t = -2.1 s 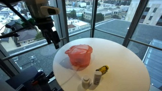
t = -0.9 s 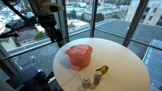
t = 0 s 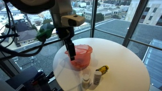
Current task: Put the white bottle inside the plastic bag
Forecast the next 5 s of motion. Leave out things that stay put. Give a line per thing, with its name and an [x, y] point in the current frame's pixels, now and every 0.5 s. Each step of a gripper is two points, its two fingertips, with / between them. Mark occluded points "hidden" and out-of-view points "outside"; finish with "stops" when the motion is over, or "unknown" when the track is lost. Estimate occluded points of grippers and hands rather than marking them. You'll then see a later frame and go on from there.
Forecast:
white bottle with narrow cap: [86, 82] [86, 82] [86, 82] [86, 82] [86, 82] [86, 82] [86, 82] [86, 79] [84, 70] [82, 56] [82, 48]
gripper: [72, 60]/[69, 51] [73, 60]/[69, 51] [78, 66]/[75, 57] [84, 75]/[80, 64] [87, 81]/[84, 69] [88, 82]/[85, 71] [88, 82]/[85, 73] [88, 78]/[86, 73] [85, 69]/[83, 64] [83, 54]/[81, 51] [83, 45]/[81, 43]

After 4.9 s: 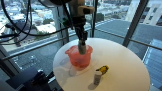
white bottle with narrow cap: [82, 48] [82, 48] [81, 47] [80, 47] [78, 50] [77, 54] [78, 55] [77, 55] [77, 55] [76, 55] [77, 56]
gripper: [84, 45]/[81, 43] [83, 46]/[81, 43] [83, 44]/[80, 42] [82, 45]/[79, 43] [79, 49]/[77, 47] [78, 52]/[76, 50] [79, 52]/[77, 50] [79, 52]/[77, 50] [79, 51]/[77, 49] [77, 52]/[75, 50] [78, 54]/[75, 51]

